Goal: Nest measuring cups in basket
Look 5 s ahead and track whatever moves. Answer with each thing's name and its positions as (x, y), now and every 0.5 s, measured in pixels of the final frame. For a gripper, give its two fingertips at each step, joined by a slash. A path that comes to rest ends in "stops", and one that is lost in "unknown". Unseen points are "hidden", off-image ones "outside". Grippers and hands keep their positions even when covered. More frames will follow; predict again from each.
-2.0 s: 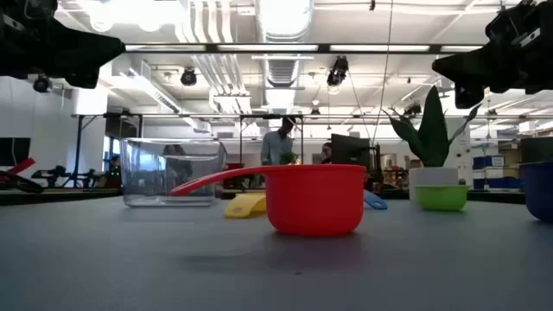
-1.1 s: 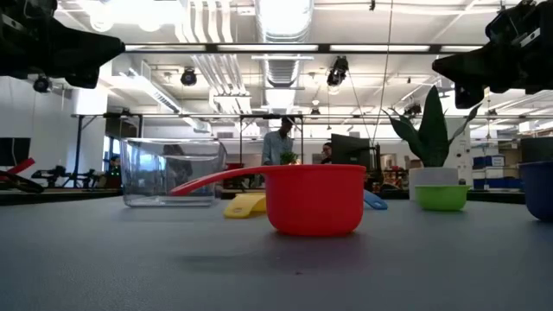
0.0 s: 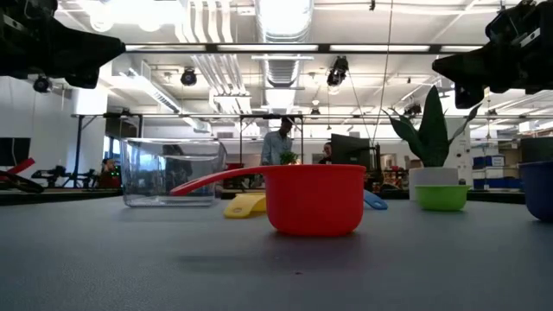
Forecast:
robot's left gripper: (126, 49)/(123, 46) (126, 49)/(123, 46) (125, 48)/(122, 46) outside outside outside outside outside outside outside outside
robot's right gripper: (434, 77)/(434, 77) (434, 77)/(434, 77) (434, 77)/(434, 77) (433, 65)/(433, 65) (438, 26)/(438, 26) outside outside outside (398, 14)/(398, 14) (396, 30)/(396, 30) (394, 19)/(394, 19)

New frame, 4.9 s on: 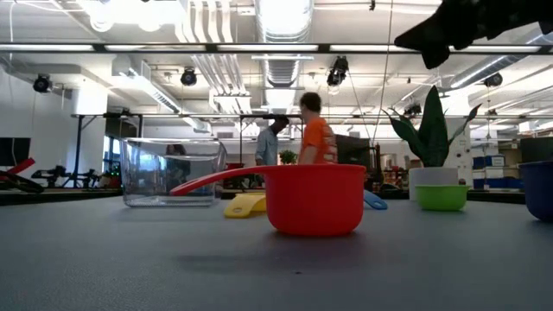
robot's left gripper: outside outside outside outside outside (396, 13)/(398, 11) (403, 10)/(405, 7) (417, 30)/(422, 24) (414, 37)/(419, 30) (326, 125)/(325, 133) (303, 147)/(304, 153)
robot's right gripper: (396, 30)/(396, 30) (393, 3)/(393, 3) outside outside outside outside outside outside outside stops

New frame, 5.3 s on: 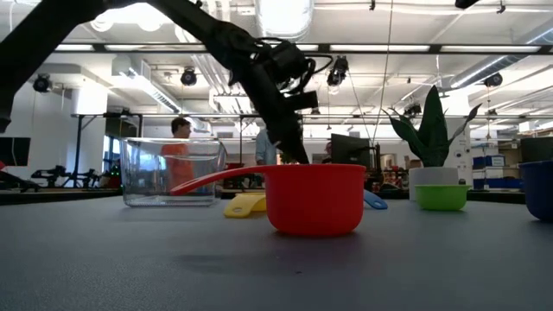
orange measuring cup: hidden hidden hidden hidden (327, 144) (379, 94) (462, 22) (511, 76) (529, 104) (539, 119) (539, 128)
robot's left gripper: (306, 164)/(307, 170) (304, 184)/(305, 190) (304, 187)/(304, 188) (304, 184)/(304, 184) (327, 135)/(327, 135) (378, 86)/(378, 86) outside (524, 57)/(524, 57) outside outside outside

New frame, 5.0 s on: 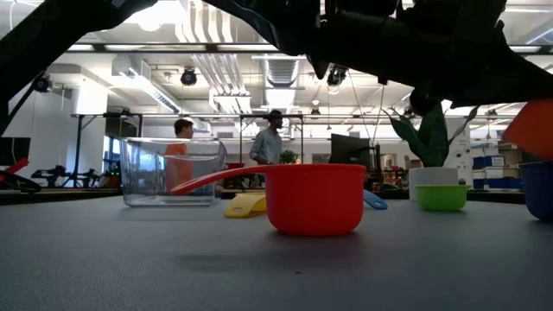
orange measuring cup: (539, 128) (543, 177) stops
robot's left gripper: outside outside (541, 68)/outside outside outside outside outside outside stops
robot's right gripper: outside outside outside outside outside (463, 65)/(463, 65) (491, 123)/(491, 123) (470, 139)/(470, 139) (497, 174)/(497, 174) (515, 177)/(515, 177) (548, 176)/(548, 176)

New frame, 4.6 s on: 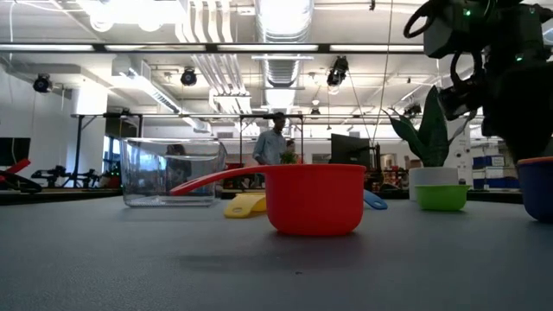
robot's left gripper: outside outside outside outside outside outside (198, 35)/(191, 29) (245, 73)/(239, 69) (313, 88)/(288, 82) (341, 107)/(328, 98) (344, 136)/(335, 128)
robot's right gripper: (522, 176)/(522, 176) outside outside outside (464, 121)/(464, 121) (388, 55)/(388, 55) (383, 4)/(383, 4) stops

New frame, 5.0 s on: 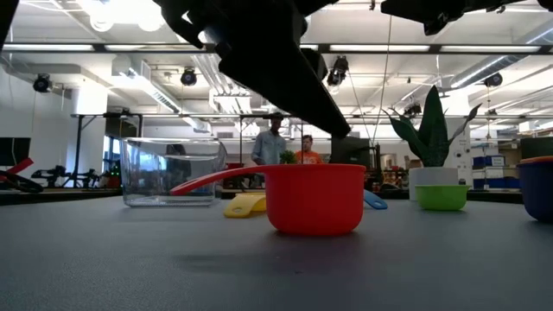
red measuring cup: (302, 197) (302, 197) (303, 197) (325, 187) (384, 98) (436, 46) (477, 54) (503, 62) (511, 61) (510, 57) (509, 54)
robot's left gripper: (344, 136)/(335, 128) (343, 166)/(335, 159) (339, 193)/(334, 191) (340, 174)/(340, 174) (404, 65)/(404, 65) (445, 23)/(445, 23) (503, 34)/(503, 34) (541, 51)/(541, 51) (535, 45)/(535, 45) (537, 34)/(537, 34) (547, 32)/(547, 32)
robot's right gripper: (383, 4)/(383, 4) (382, 5)/(382, 5) (382, 6)/(382, 6) (383, 2)/(383, 3) outside outside outside stops

